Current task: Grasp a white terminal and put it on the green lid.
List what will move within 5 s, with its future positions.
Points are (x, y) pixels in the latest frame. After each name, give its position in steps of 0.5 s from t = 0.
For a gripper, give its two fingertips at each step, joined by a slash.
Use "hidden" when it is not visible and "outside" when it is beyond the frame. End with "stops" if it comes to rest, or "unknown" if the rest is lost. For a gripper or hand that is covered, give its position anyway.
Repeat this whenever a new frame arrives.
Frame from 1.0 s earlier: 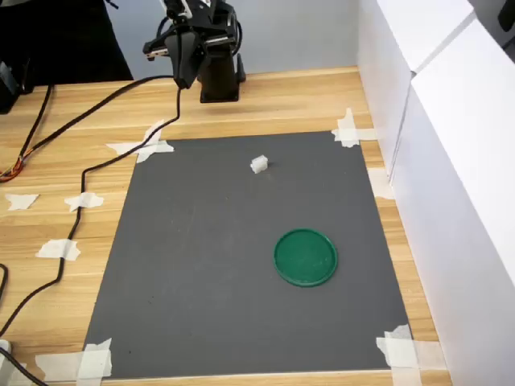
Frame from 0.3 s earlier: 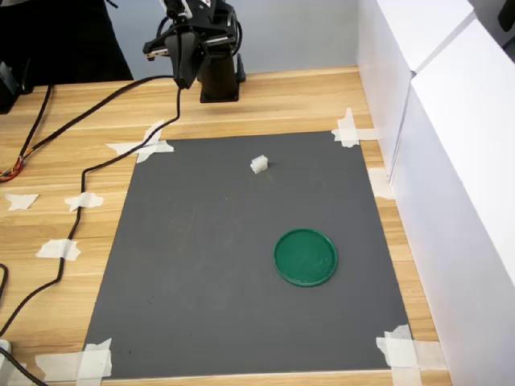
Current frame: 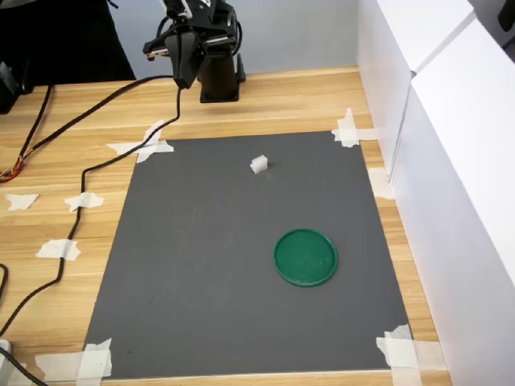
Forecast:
gripper: (186, 86)/(186, 86) (186, 86)/(186, 86) (192, 102)/(192, 102) (199, 84)/(199, 84) (193, 90)/(193, 90) (214, 99)/(198, 104) (234, 103)/(190, 121) (233, 118)/(189, 136) (235, 146)/(194, 164) (231, 133)/(187, 151) (262, 123)/(222, 144)

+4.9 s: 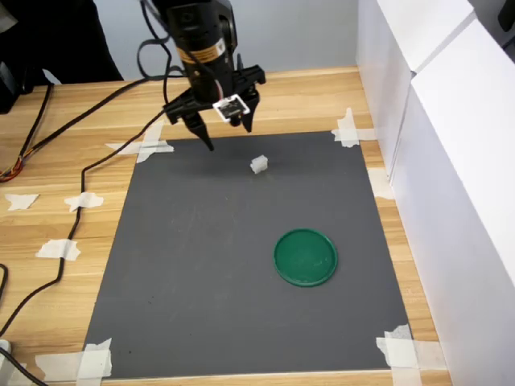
white terminal: (259, 164) (259, 164) (259, 164) (259, 164) (259, 164) (260, 165) (273, 178) (292, 227) (303, 251) stops
gripper: (248, 127)/(207, 147) (274, 119)/(236, 141) (273, 138)/(236, 159) (273, 149)/(238, 169) (269, 152)/(242, 169) (264, 157)/(248, 166) (277, 163)/(258, 172) (298, 220)/(278, 231) (310, 240)/(290, 252) (321, 234)/(280, 259) (299, 188)/(259, 203)

